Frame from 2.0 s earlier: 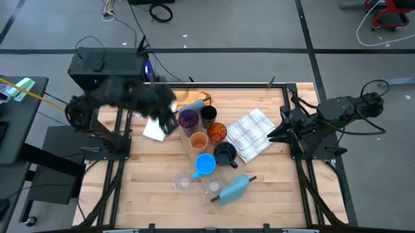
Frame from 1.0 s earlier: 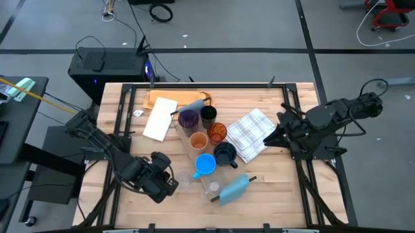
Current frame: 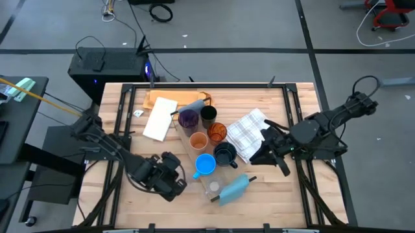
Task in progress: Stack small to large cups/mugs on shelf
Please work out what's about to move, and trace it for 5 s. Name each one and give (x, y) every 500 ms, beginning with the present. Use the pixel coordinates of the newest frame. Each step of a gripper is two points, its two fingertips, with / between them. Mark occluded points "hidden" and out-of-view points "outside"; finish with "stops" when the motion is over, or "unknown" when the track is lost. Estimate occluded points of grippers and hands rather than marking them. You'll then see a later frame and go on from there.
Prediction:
clear plastic mug: (183, 182) hidden hidden hidden hidden hidden hidden hidden hidden (175, 175) (180, 168)
robot's left gripper: (176, 173)/(177, 174) (181, 172)/(184, 174) (174, 171)/(180, 177) (176, 174)/(181, 181) (177, 175)/(181, 181) (178, 176)/(180, 179) (179, 177)/(179, 178) (179, 177)/(179, 177) (176, 174)/(177, 175) (172, 170)/(173, 170) (173, 164)/(173, 164)
robot's right gripper: (251, 163)/(249, 160) (259, 173)/(257, 170) (261, 175)/(259, 172) (259, 173)/(257, 170) (259, 173)/(257, 169) (258, 172)/(256, 168) stops

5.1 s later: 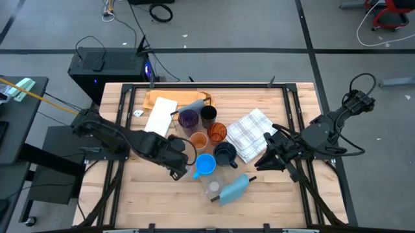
clear plastic mug: (182, 166) (193, 151) (206, 143) (210, 142) stops
robot's left gripper: (175, 162)/(175, 162) (184, 142)/(185, 143) (194, 133)/(194, 134) (200, 133)/(200, 133) (203, 134)/(203, 134) stops
robot's right gripper: (257, 170)/(255, 166) (257, 170)/(255, 166) (252, 163)/(250, 157) (244, 152)/(241, 141) (234, 146)/(234, 135) (229, 150)/(228, 138) (228, 148)/(227, 133) (230, 144)/(229, 130) (226, 149)/(226, 135) (223, 141)/(225, 126) (224, 140)/(226, 123)

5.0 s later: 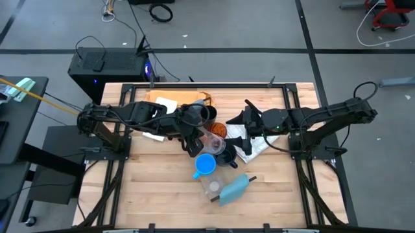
clear plastic mug: (213, 143) (213, 143) (213, 143) (212, 142) (211, 141) (211, 141) (211, 140) (211, 140) (211, 140) (212, 140) (220, 137)
robot's left gripper: (203, 134)/(203, 134) (203, 134)/(203, 134) (203, 134)/(203, 135) (203, 133)/(203, 134) (203, 133)/(203, 134) (203, 133)/(203, 134) (203, 133)/(203, 134) (203, 134)/(203, 134) (203, 129)/(205, 134) (203, 125)/(205, 130) (196, 117)/(198, 122)
robot's right gripper: (224, 140)/(226, 123) (228, 152)/(227, 135) (229, 151)/(225, 131) (217, 152)/(214, 132) (212, 152)/(209, 133) (212, 151)/(209, 133) (212, 151)/(209, 133) (212, 150)/(209, 133) (212, 149)/(210, 133) (213, 149)/(211, 132) (221, 147)/(219, 131)

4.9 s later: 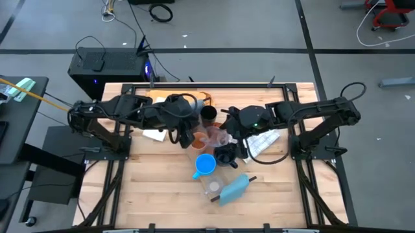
clear plastic mug: (217, 137) (232, 134) (246, 130) (250, 126) (251, 132) (250, 141) (250, 146) (250, 151) (251, 153) (251, 154) (249, 158)
robot's left gripper: (197, 119)/(199, 124) (194, 115)/(197, 120) (194, 115)/(196, 119) (194, 114)/(196, 119) (193, 112)/(196, 117) (192, 107)/(195, 111) (192, 106)/(195, 110) (195, 105)/(197, 109) (196, 104)/(198, 109) (199, 102)/(202, 107) (201, 101)/(203, 106)
robot's right gripper: (218, 147)/(216, 131) (233, 144)/(231, 127) (248, 140)/(246, 124) (253, 139)/(251, 123) (252, 142)/(249, 128) (253, 157)/(247, 142) (251, 160)/(245, 145) (250, 161)/(245, 146) (252, 162)/(247, 147) (253, 164)/(247, 149) (250, 168)/(245, 154)

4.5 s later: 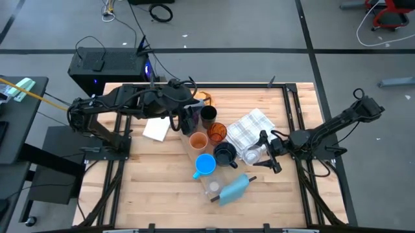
clear plastic mug: (251, 154) (249, 158) (246, 161) (244, 164) (243, 165) (240, 167) (240, 169) (241, 171) (242, 172) (242, 173) (242, 176)
robot's right gripper: (253, 164)/(247, 149) (250, 168)/(245, 154) (248, 170)/(243, 156) (245, 173)/(240, 159) (244, 174)/(239, 160) (241, 176)/(235, 162) (241, 179)/(235, 166) (242, 181)/(236, 168) (243, 182)/(236, 168) (244, 183)/(236, 169) (243, 187)/(235, 172)

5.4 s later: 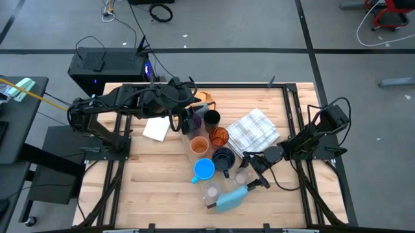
robot's right gripper: (244, 188)/(235, 174) (244, 188)/(236, 173) (247, 187)/(238, 172) (248, 185)/(239, 171) (249, 185)/(241, 170) (253, 181)/(246, 168) (256, 173)/(252, 166) (255, 174)/(255, 174) (255, 173)/(255, 173) (253, 175)/(253, 175) (251, 176)/(251, 176)

